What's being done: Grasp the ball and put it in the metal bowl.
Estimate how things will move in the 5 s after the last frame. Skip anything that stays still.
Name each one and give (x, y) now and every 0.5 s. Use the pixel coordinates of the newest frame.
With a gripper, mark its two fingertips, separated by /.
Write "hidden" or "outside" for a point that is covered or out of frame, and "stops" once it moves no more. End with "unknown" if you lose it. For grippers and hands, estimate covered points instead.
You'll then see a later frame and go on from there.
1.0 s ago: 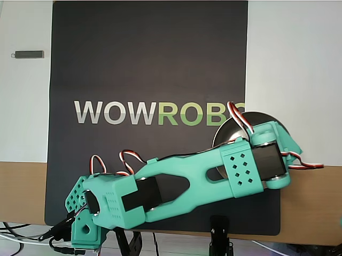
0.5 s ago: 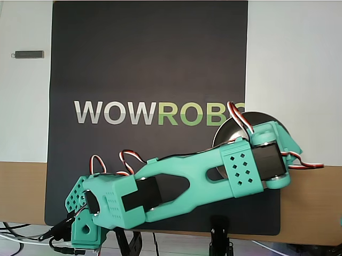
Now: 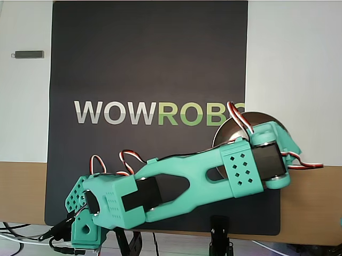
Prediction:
gripper: (253, 155)/(271, 150) (252, 154)/(271, 149) (251, 153)/(271, 148) (243, 136)/(261, 129) (213, 110)/(227, 100) (155, 88)/(165, 73) (123, 81)/(131, 65) (108, 85)/(115, 68) (93, 89)/(99, 71) (89, 89)/(93, 75) (92, 88)/(95, 79)

